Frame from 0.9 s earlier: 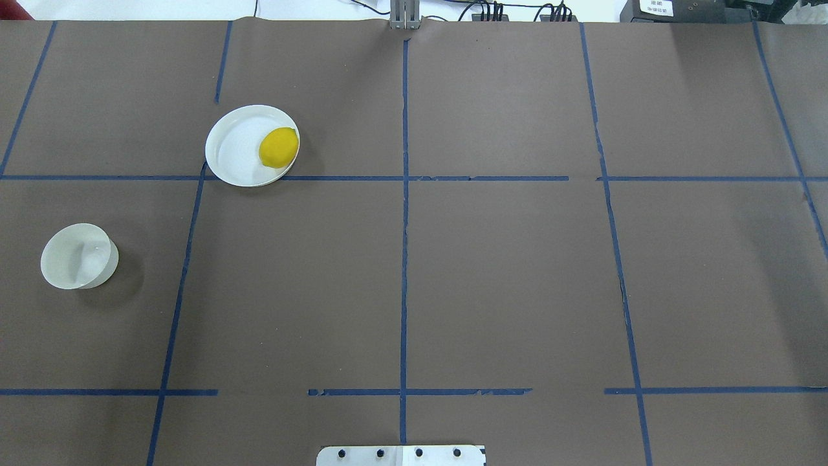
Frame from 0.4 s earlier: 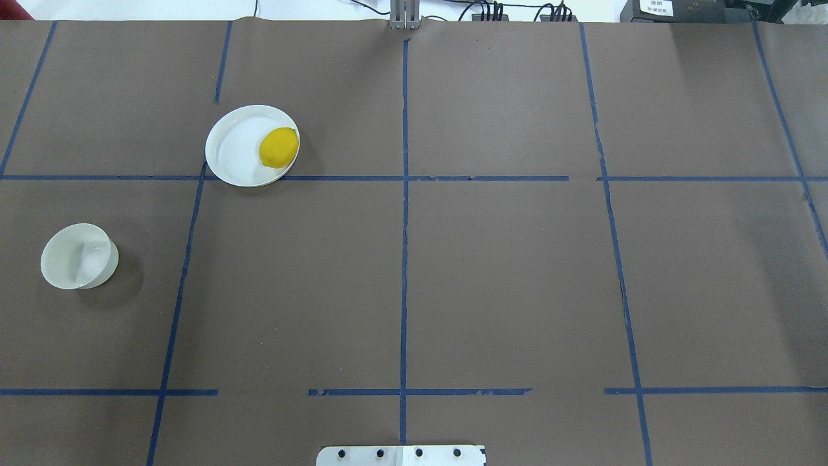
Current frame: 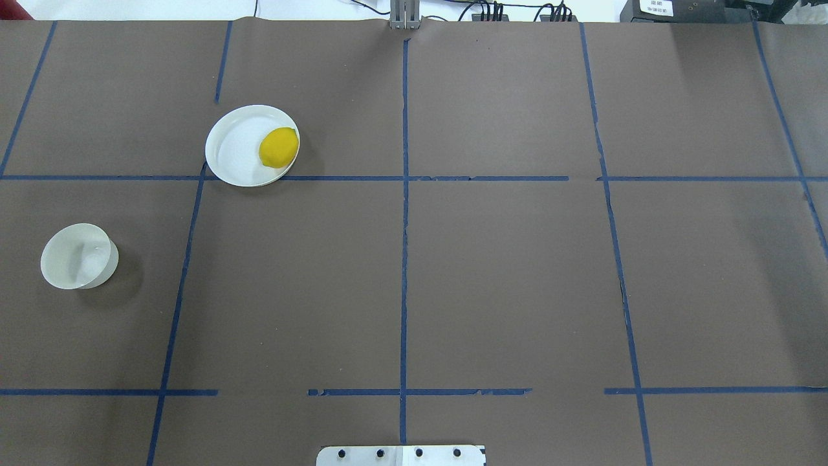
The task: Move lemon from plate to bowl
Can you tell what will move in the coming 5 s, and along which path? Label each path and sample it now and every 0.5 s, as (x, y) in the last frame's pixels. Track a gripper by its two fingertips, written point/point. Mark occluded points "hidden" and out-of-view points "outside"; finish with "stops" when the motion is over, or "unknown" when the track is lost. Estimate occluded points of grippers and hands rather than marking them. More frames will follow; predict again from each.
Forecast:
yellow lemon: (278, 148) (278, 148) (278, 148) (278, 148) (278, 148) (278, 148) (278, 148) (278, 148) (277, 149) (242, 125) (161, 125)
robot's left gripper: outside outside (27, 107)/(73, 120) (157, 105)/(202, 116) (225, 122)/(269, 131) (259, 134)/(302, 141) (261, 140)/(303, 147) (256, 141)/(298, 148) (260, 143)/(295, 149) (234, 125)/(265, 127) (144, 115)/(179, 114)

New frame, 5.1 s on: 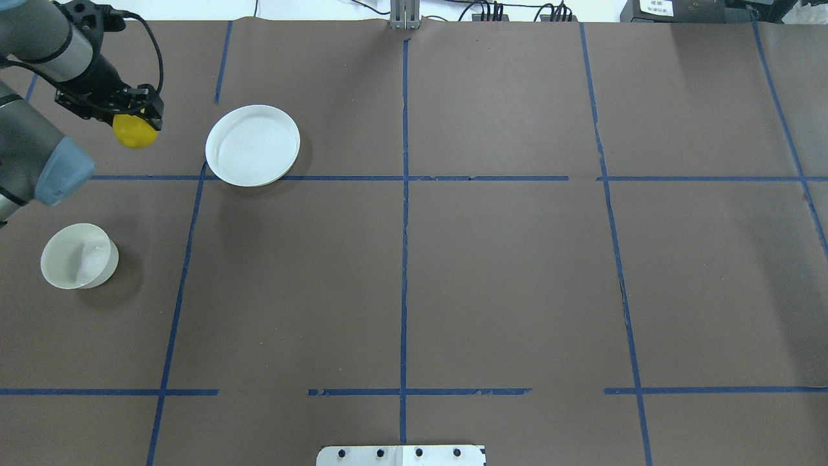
yellow lemon: (136, 127) (96, 173) (57, 220) (66, 244) (74, 259) stops
robot's left gripper: (122, 125)/(158, 125) (62, 172)/(97, 174) (46, 216)/(80, 215) (55, 247)/(88, 246) (46, 250)/(89, 249) (20, 235)/(66, 240) outside outside outside outside outside

